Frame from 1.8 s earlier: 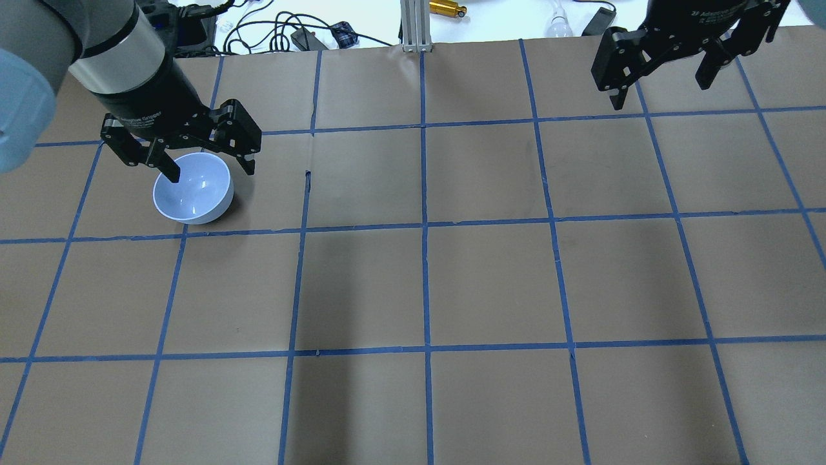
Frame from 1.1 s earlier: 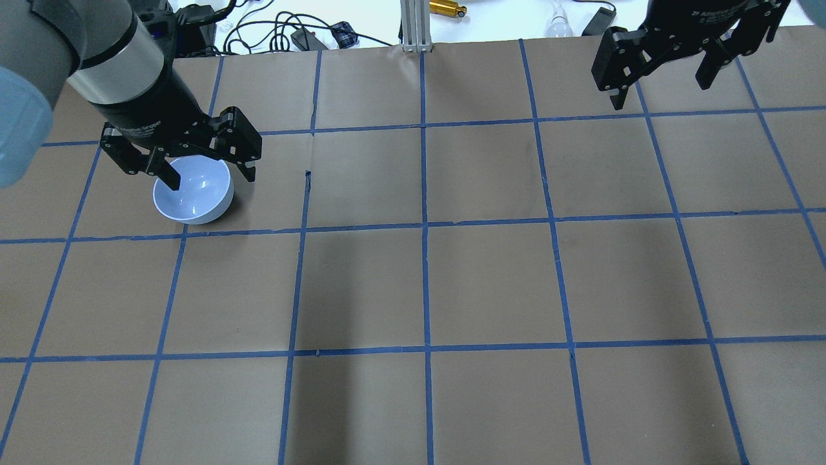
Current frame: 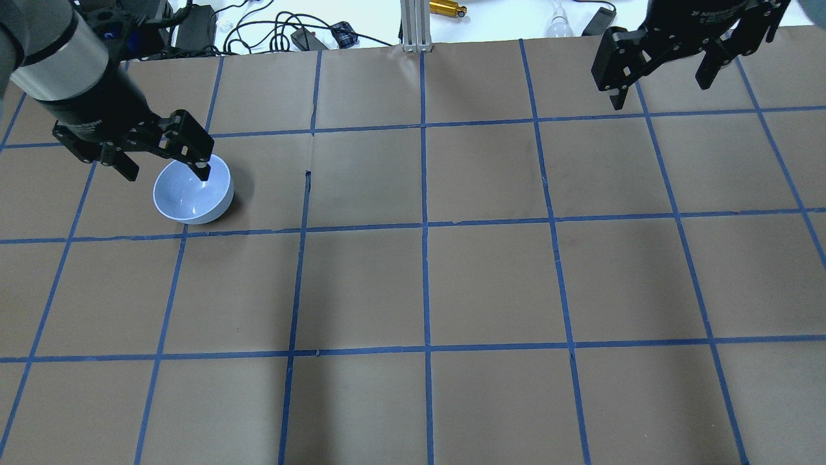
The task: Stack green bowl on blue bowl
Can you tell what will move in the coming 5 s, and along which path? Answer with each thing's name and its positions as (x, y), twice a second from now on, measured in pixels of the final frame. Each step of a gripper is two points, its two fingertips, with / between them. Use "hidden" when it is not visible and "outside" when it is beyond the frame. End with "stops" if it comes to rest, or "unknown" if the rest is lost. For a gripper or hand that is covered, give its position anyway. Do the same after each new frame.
robot's left gripper: (138, 176)/(204, 176) (60, 173)/(119, 184) outside/(16, 213) outside outside outside outside outside outside outside outside

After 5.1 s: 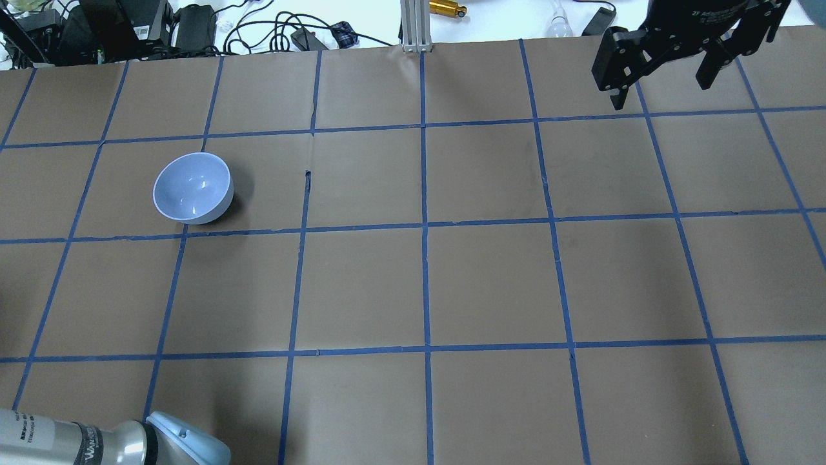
green bowl: hidden hidden hidden hidden (13, 141) (95, 119) (145, 139) (162, 159) (174, 170) (188, 185) (188, 185)
robot's left gripper: outside outside outside outside (13, 181)/(13, 183) (111, 153)/(112, 156) (172, 172)/(173, 174) (182, 188)/(183, 191) (191, 198)/(193, 200) (193, 197)/(199, 210) (190, 172)/(211, 208)

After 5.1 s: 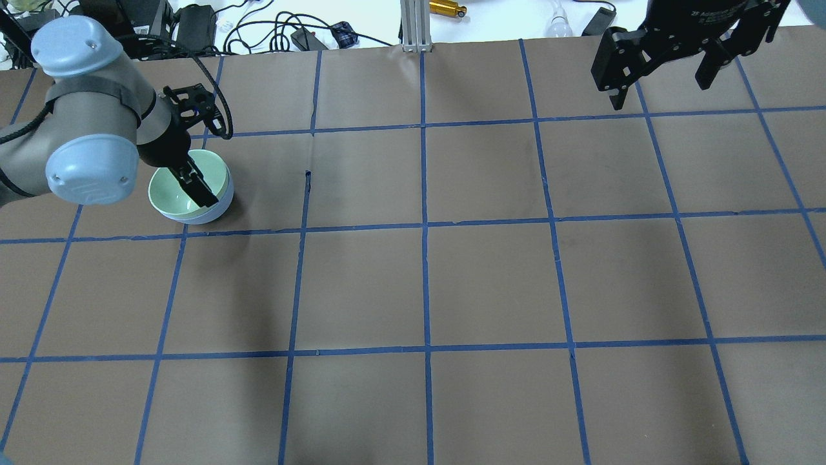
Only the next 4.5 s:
robot's left gripper: (189, 168)/(212, 204) (200, 140)/(245, 161) (195, 150)/(253, 155) (194, 156)/(256, 149) (201, 175)/(264, 164) (209, 182)/(275, 180) (190, 180)/(256, 178) stops

